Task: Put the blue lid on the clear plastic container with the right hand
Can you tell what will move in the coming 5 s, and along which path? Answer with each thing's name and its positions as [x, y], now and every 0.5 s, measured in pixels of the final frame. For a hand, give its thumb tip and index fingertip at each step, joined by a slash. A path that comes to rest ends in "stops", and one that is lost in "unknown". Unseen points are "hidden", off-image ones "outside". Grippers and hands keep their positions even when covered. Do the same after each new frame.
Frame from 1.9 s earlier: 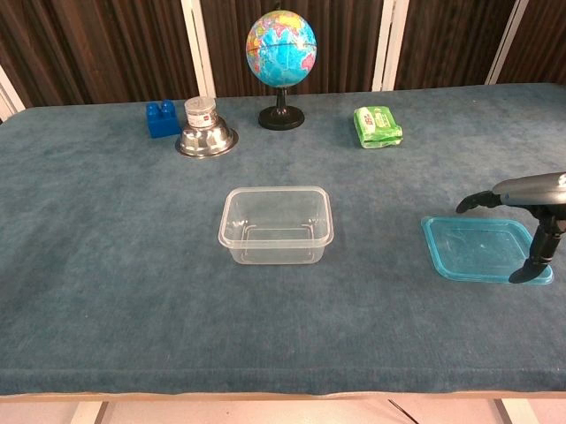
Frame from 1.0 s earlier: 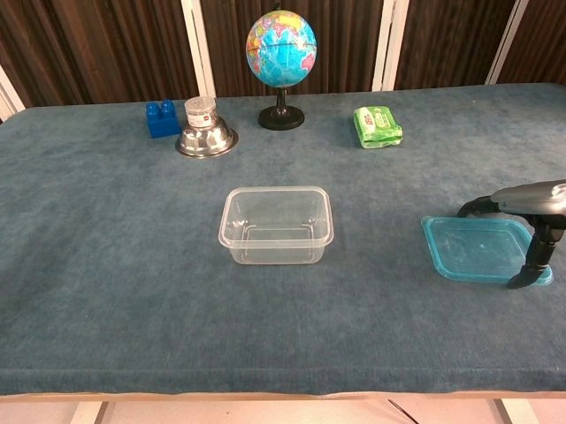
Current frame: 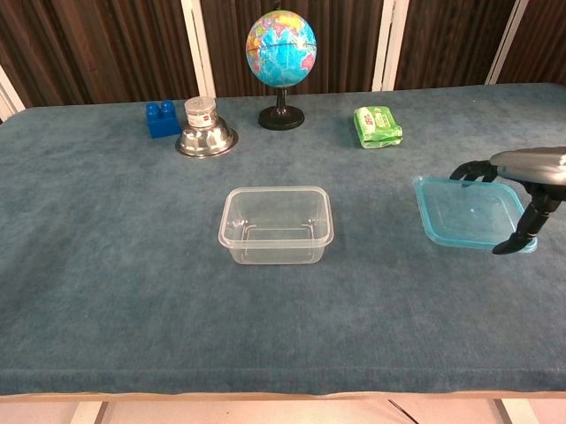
blue translucent lid: [474, 214] [402, 164] [298, 184] [280, 191] [279, 195] [274, 200] [272, 206] [274, 211] [276, 215] stops
right robot hand: [493, 252]/[450, 180] [421, 207]/[385, 131] [308, 227]/[292, 151] [288, 233]/[277, 157] [287, 237]/[276, 162] [281, 241]/[271, 166] [278, 247]/[269, 172] [280, 251]/[271, 177] [282, 254]/[272, 180] [286, 251]/[276, 177] [292, 251]/[281, 177]

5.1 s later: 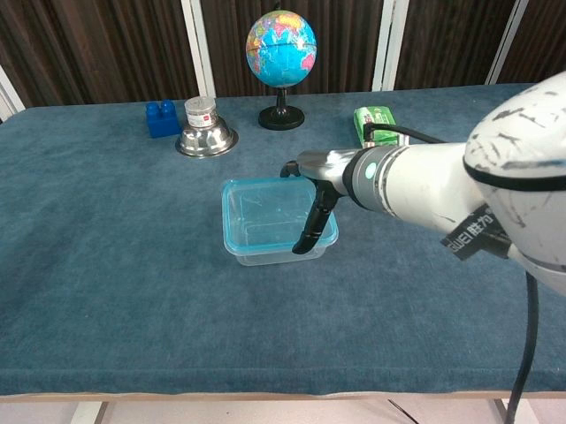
right robot hand: [294, 252]/[282, 177] [302, 247]/[287, 174] [312, 228]/[295, 158] [337, 206]/[313, 160] [328, 210]/[307, 180] [321, 206]/[299, 188] [310, 198]/[288, 188] [286, 189]/[265, 182] [260, 198]/[245, 194] [258, 202]/[245, 199] [263, 206]/[247, 202]

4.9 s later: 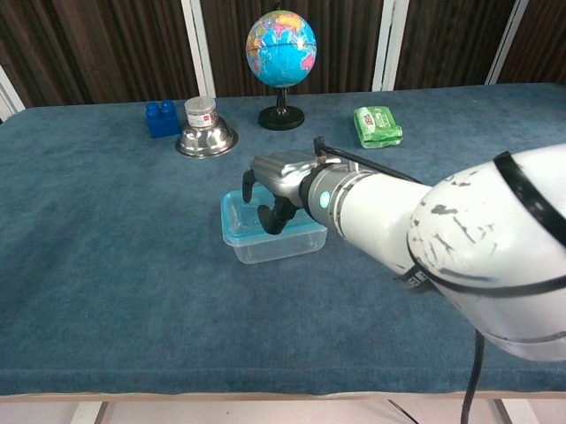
right robot hand: [262, 207]/[247, 202] [265, 205]/[250, 201] [270, 199]/[253, 200] [279, 217]/[260, 219] [272, 228]/[253, 230] [268, 229]/[247, 229] [270, 231]/[248, 230] [276, 230]/[254, 230] [283, 230]/[260, 230] [280, 232]/[258, 231] [279, 233]/[257, 233]

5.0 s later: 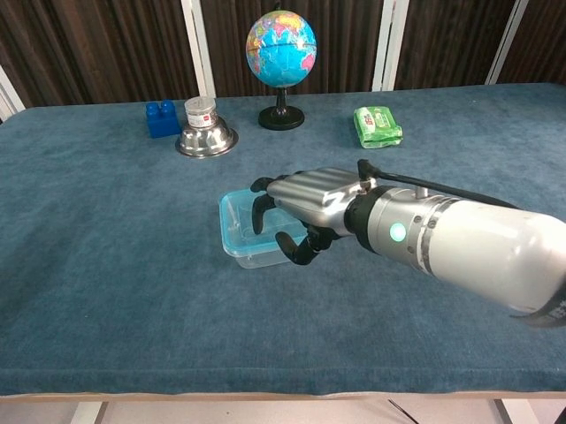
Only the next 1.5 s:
right robot hand: [279, 233]/[257, 233] [295, 196]/[267, 189] [400, 149]/[386, 126] [545, 110]/[555, 71]

